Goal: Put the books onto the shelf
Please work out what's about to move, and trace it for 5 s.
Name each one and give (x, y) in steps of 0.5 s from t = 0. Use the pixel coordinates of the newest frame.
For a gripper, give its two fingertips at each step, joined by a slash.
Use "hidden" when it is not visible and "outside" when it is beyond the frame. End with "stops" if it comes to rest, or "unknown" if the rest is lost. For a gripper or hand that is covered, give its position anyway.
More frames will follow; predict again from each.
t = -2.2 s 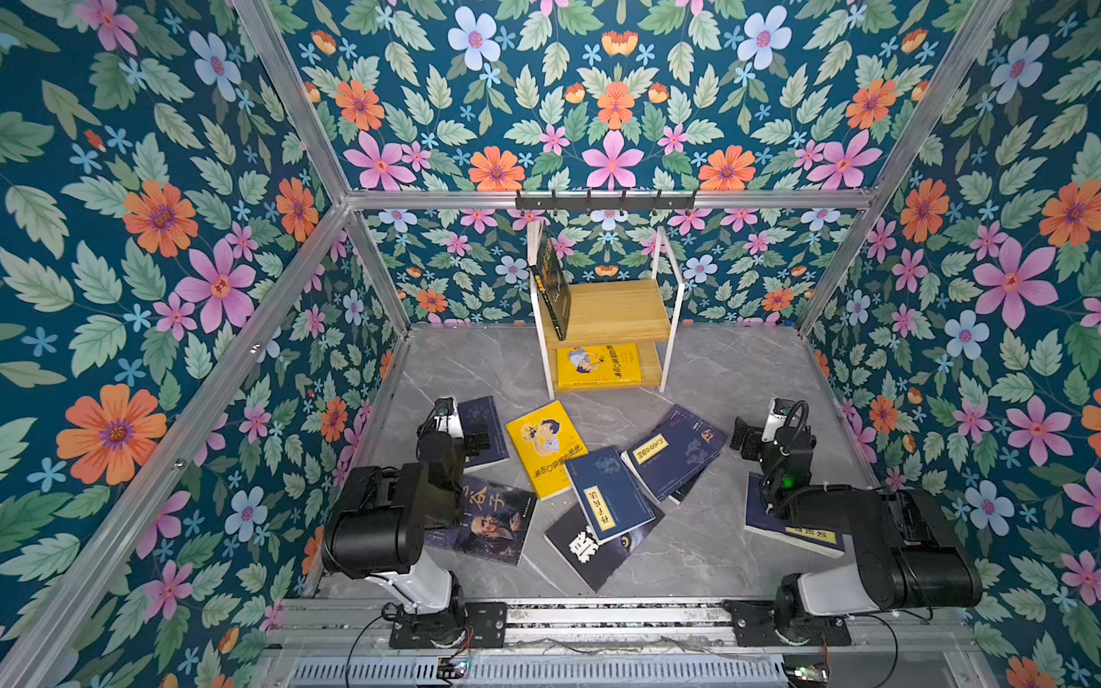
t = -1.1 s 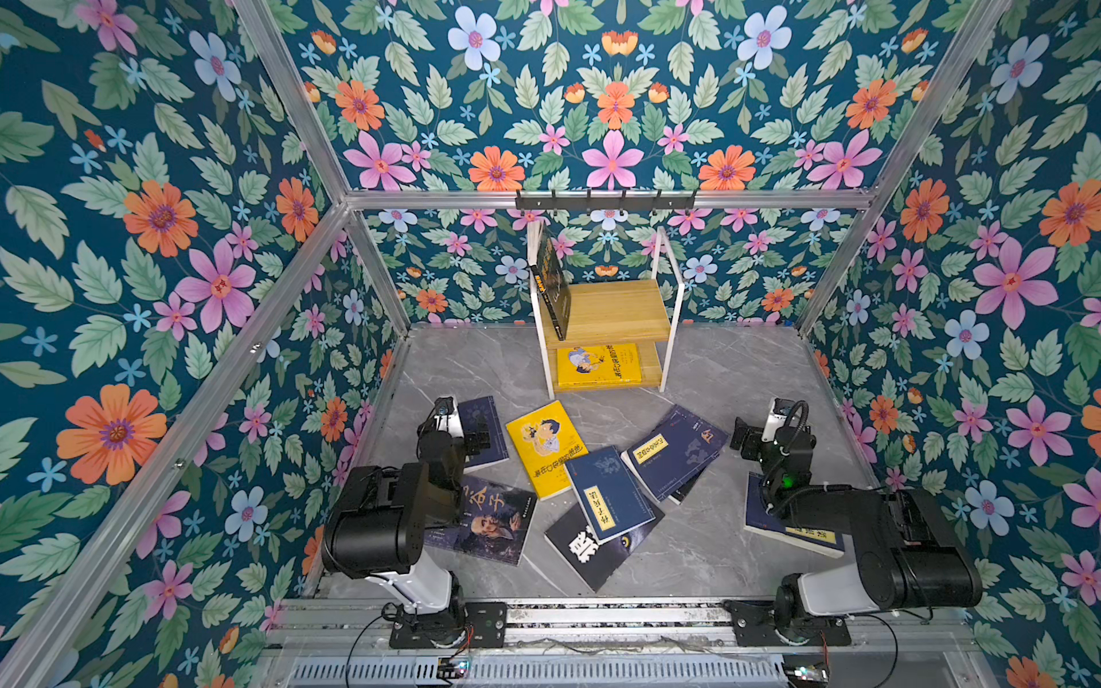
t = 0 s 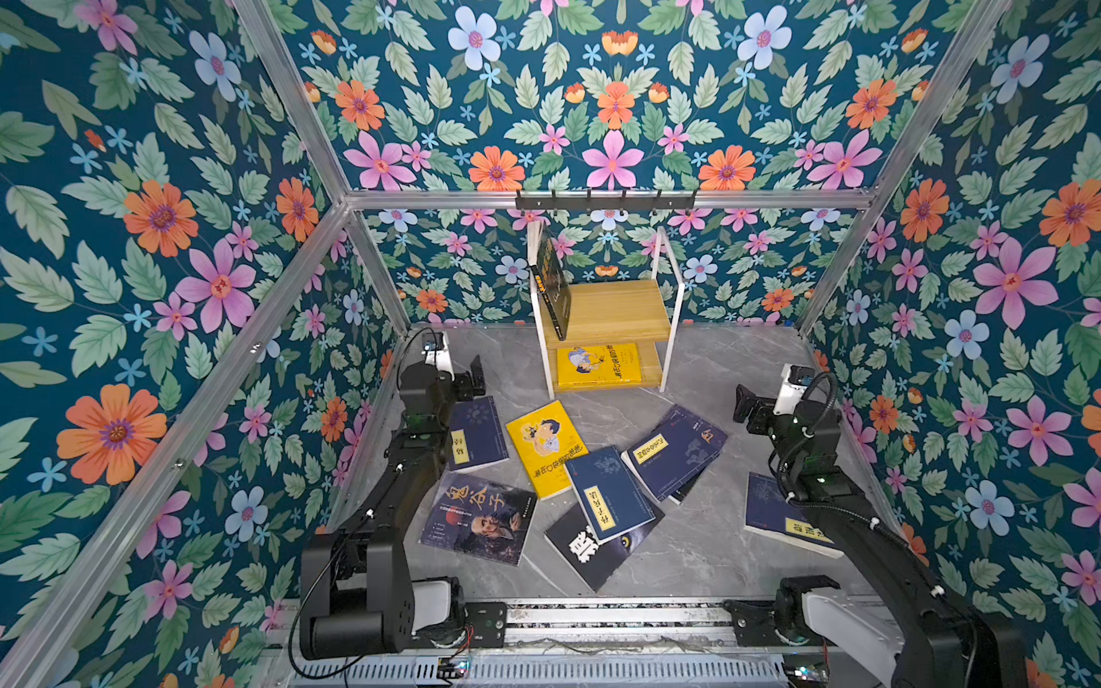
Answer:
navy book with yellow label: (673, 451) (673, 451) (673, 451) (673, 451) (673, 451) (672, 451) (669, 449) (654, 442) (632, 430) (609, 419) (600, 415)
left gripper: (477, 356)/(477, 370) (523, 390)/(520, 406) (580, 404)/(571, 418) (609, 422)/(600, 434) (639, 440)/(629, 451) (645, 446)/(635, 456) (638, 442)/(629, 453) (625, 430)/(622, 439) (602, 424)/(599, 432) (579, 417)/(577, 424) (568, 414)/(566, 421)
right gripper: (740, 387)/(736, 415) (710, 415)/(716, 433) (695, 444)/(704, 458) (686, 449)/(695, 465) (678, 455)/(686, 472) (674, 456)/(683, 474) (680, 442)/(689, 460) (688, 419)/(698, 440) (669, 416)/(680, 436) (649, 412)/(661, 433) (631, 407)/(643, 428)

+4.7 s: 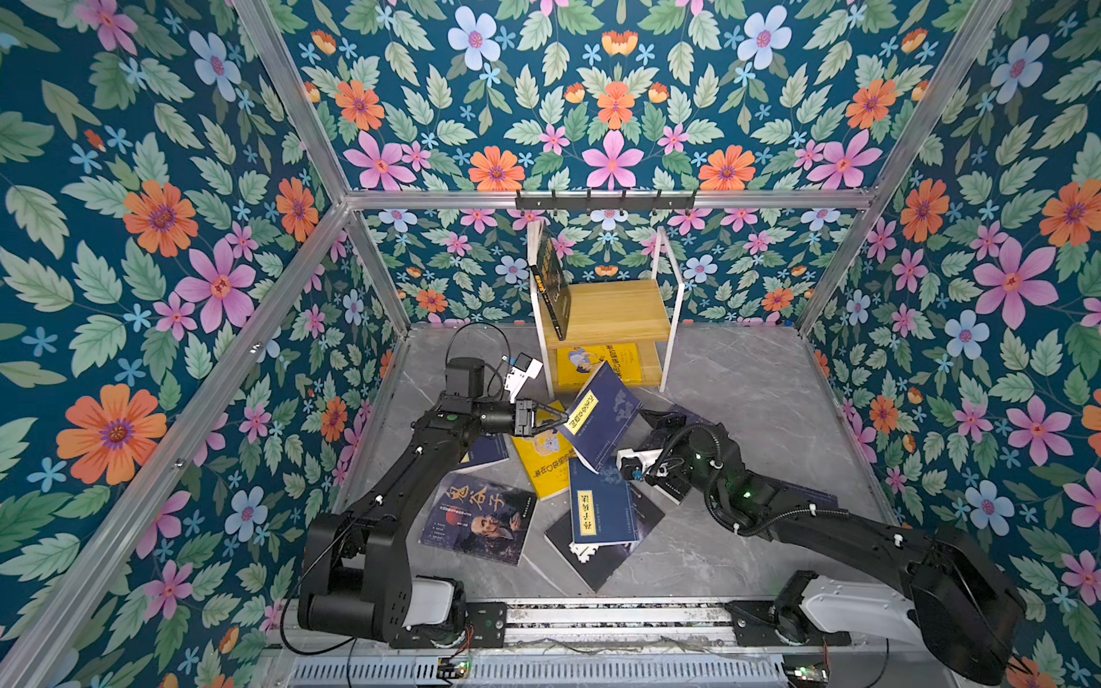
navy book with yellow label: (600, 415) (599, 415) (597, 412) (596, 403) (599, 390) (608, 368) (619, 363) (615, 365) stops
left gripper: (569, 415)/(568, 421) (567, 413)/(565, 420) (563, 408)/(560, 419) (533, 398)/(530, 413) (487, 387)/(485, 406) (479, 381)/(477, 401) stops
right gripper: (642, 411)/(654, 432) (623, 405)/(635, 426) (618, 413)/(627, 426) (623, 409)/(629, 417) (628, 390)/(633, 399) (628, 363)/(631, 372) (625, 366)/(628, 375) (621, 370)/(627, 378) (621, 368)/(628, 377) (625, 360)/(631, 371) (630, 352)/(635, 364)

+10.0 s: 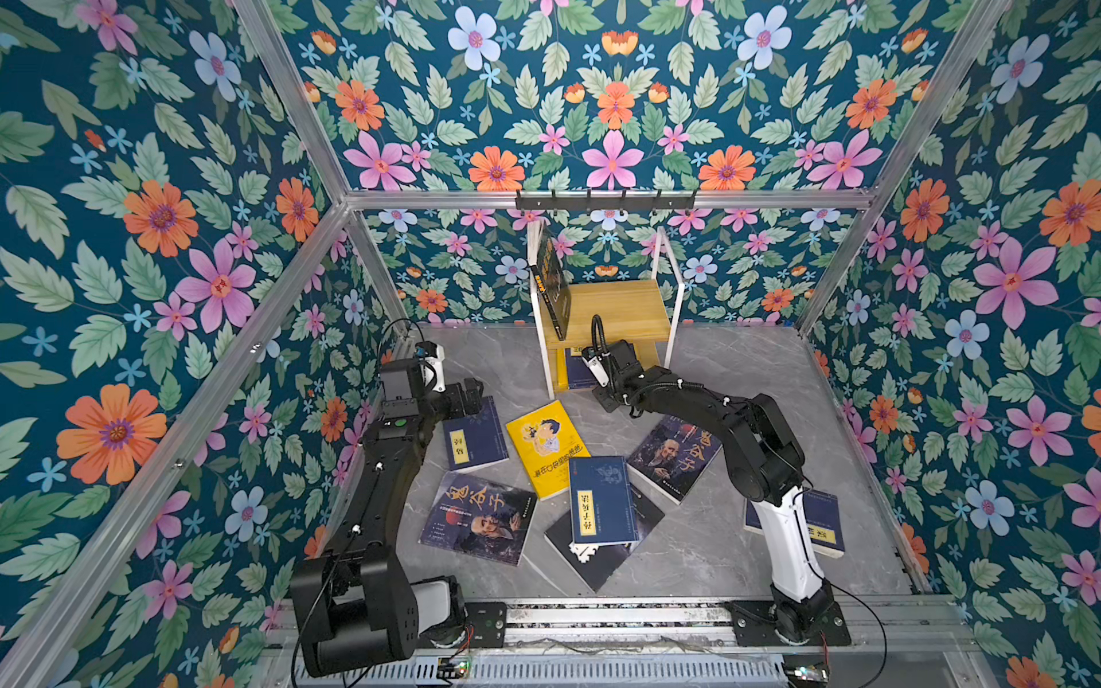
left gripper: (483, 382)/(482, 401) (483, 382)/(482, 401) (483, 382)/(482, 401) (483, 382)/(482, 401) (483, 382)/(482, 401) (485, 382)/(483, 401) (485, 382)/(483, 401) (485, 383)/(483, 402) (495, 387)/(492, 406) (510, 408)/(505, 426) (546, 443)/(536, 459)
right gripper: (611, 346)/(616, 358) (609, 346)/(614, 358) (607, 346)/(612, 358) (596, 364)/(600, 377) (585, 382)/(587, 396) (583, 380)/(585, 394) (583, 379)/(585, 393) (583, 378)/(585, 392) (606, 402)/(612, 420) (598, 428)/(608, 444) (620, 457)/(625, 472)

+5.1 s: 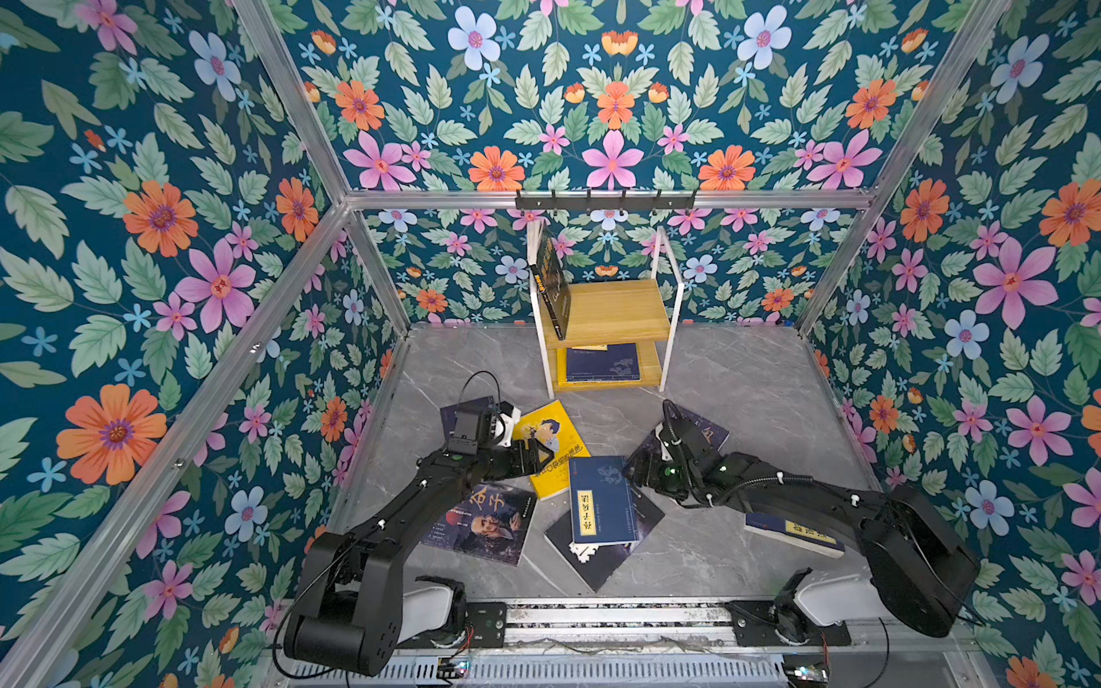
blue book with yellow label: (602, 499) (602, 499) (602, 498) (598, 495) (599, 491) (608, 476) (622, 443) (648, 382) (643, 346) (629, 326) (612, 326)
left gripper: (554, 451)/(544, 466) (573, 471)/(564, 487) (576, 483)/(569, 495) (573, 483)/(569, 495) (570, 472)/(565, 487) (566, 442)/(551, 463) (553, 400)/(538, 429) (530, 346)/(514, 378) (537, 352)/(516, 384) stops
right gripper: (626, 463)/(630, 478) (623, 468)/(630, 483) (613, 462)/(622, 477) (606, 460)/(616, 473) (603, 461)/(611, 470) (615, 455)/(622, 463) (635, 424)/(642, 432) (667, 373)/(671, 382) (665, 344)/(668, 353) (653, 325)/(657, 334) (634, 325)/(639, 333)

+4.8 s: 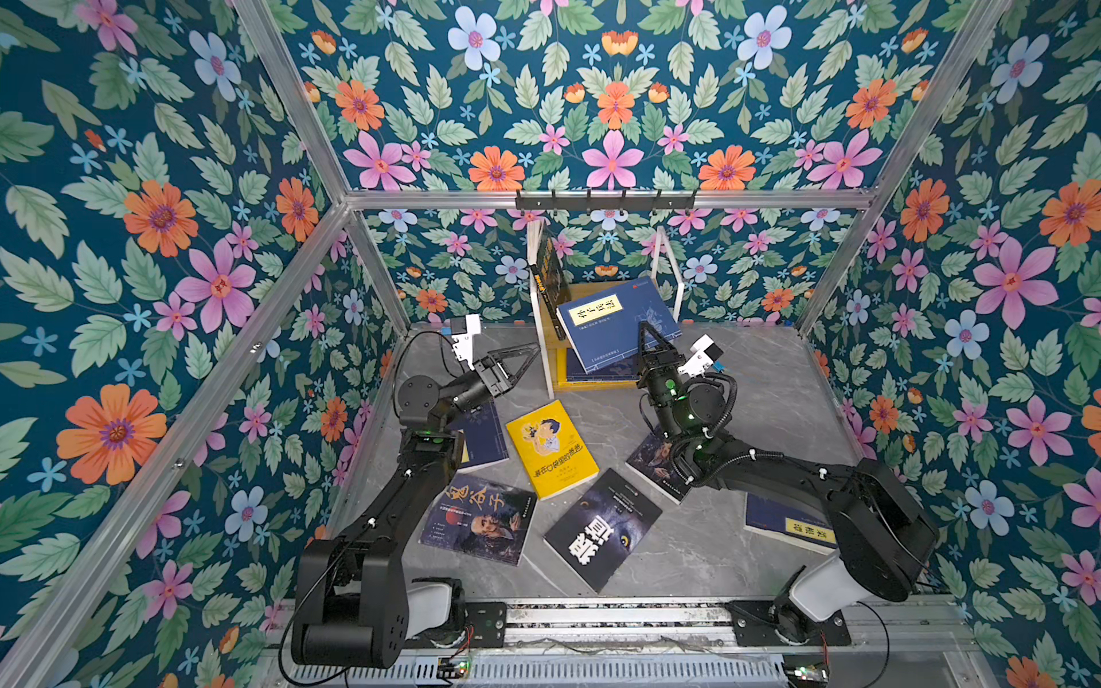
blue book with yellow label: (618, 323) (601, 332) (590, 338) (588, 344) (576, 346) (566, 346) (571, 348) (575, 351) (575, 355) (579, 366) (590, 390)
left gripper: (537, 346)/(514, 378) (549, 350)/(528, 377) (557, 353)/(539, 377) (556, 352)/(546, 365) (545, 352)/(540, 361) (536, 353)/(531, 361) (540, 355)/(535, 362) (544, 357)/(538, 364) (543, 359)/(538, 366) (547, 361)/(530, 380) (525, 351)/(509, 382)
right gripper: (640, 322)/(645, 330) (623, 331)/(628, 339) (612, 336)/(617, 345) (609, 342)/(615, 350) (618, 351)/(631, 349) (627, 376)/(649, 377) (622, 380)/(636, 391) (609, 368)/(618, 385) (596, 360)/(605, 372) (598, 375)/(603, 382) (609, 397)/(614, 404)

